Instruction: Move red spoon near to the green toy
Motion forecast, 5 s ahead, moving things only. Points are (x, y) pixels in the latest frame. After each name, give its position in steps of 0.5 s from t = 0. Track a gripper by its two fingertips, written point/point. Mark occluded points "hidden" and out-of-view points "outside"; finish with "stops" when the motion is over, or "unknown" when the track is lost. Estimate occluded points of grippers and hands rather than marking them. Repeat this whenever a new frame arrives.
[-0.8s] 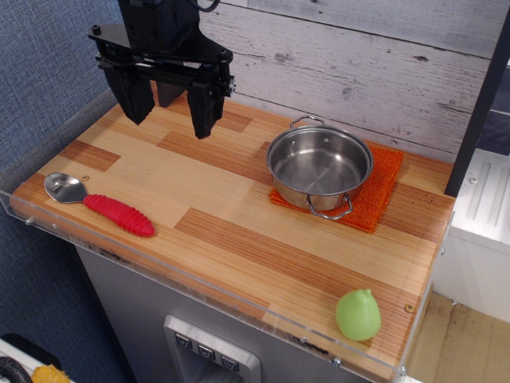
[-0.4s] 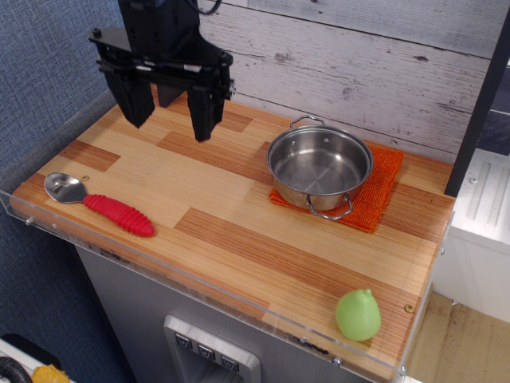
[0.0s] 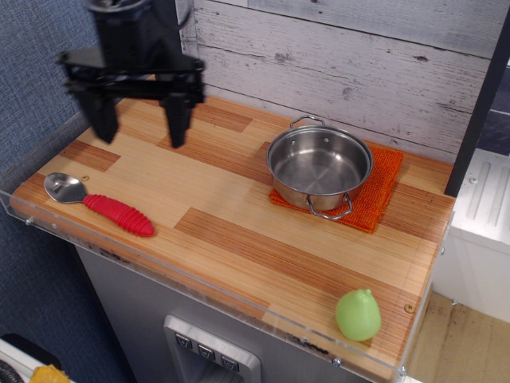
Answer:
spoon with red handle: (100, 205) (100, 205) (100, 205) (100, 205) (100, 203) (100, 200) (96, 199) (102, 193) (163, 206) (222, 235) (245, 245)
black robot gripper: (108, 143)/(177, 148) (69, 167)/(138, 157) (72, 199)/(131, 175) (83, 219)/(136, 192) (92, 223)/(132, 199) (100, 223)/(126, 203) (96, 223)/(121, 204) (100, 217)/(124, 198) (162, 231)/(185, 210) (222, 259)/(246, 239) (243, 269)/(271, 247)

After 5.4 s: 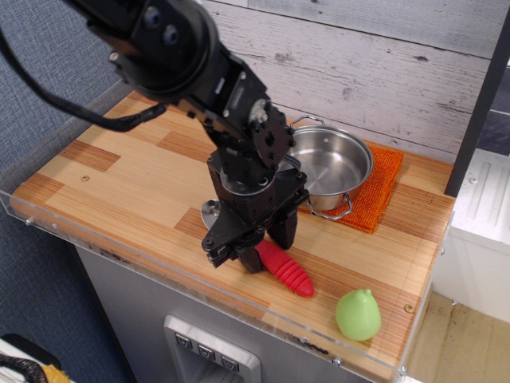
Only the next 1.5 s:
black robot gripper: (255, 272)/(286, 248) (214, 276)/(264, 246) (146, 237)/(206, 222) (79, 198)/(149, 197)

